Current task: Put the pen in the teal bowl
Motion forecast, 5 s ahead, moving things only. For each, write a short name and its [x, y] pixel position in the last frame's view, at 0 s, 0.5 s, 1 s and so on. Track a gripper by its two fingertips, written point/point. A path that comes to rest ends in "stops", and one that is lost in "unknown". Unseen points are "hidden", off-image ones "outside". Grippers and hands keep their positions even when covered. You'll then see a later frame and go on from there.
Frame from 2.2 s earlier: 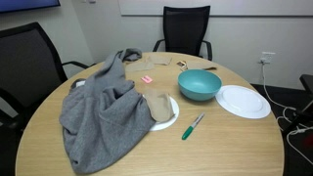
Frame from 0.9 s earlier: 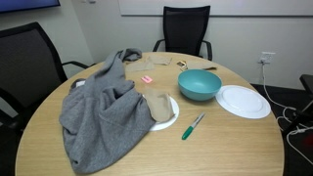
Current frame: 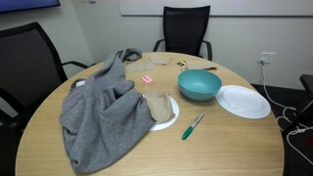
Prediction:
gripper: outside [227, 11]/[271, 23] [212, 50]/[254, 63] [201, 76]/[237, 89] [194, 91]/[225, 101] [192, 99]/[222, 108] [192, 100]/[221, 111] [192, 107]/[219, 118] [189, 112]/[212, 122] [191, 119]/[207, 126] [197, 123]/[200, 125]

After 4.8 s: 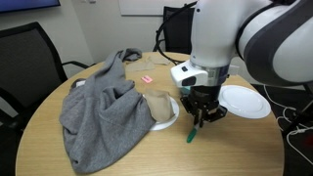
green-capped marker pen: [196, 128] [194, 124] [189, 102] [191, 82] [197, 80] [202, 79] [201, 83] [200, 88] stops
gripper: [196, 123]/[202, 126] [195, 122]/[198, 124] [189, 99]/[192, 101] [192, 78]/[195, 80] [201, 68]/[204, 70] [205, 76]/[208, 78] [203, 80]/[206, 83] [198, 75]/[209, 85] [193, 67]/[206, 80] [196, 52]/[210, 66] [205, 33]/[223, 48]

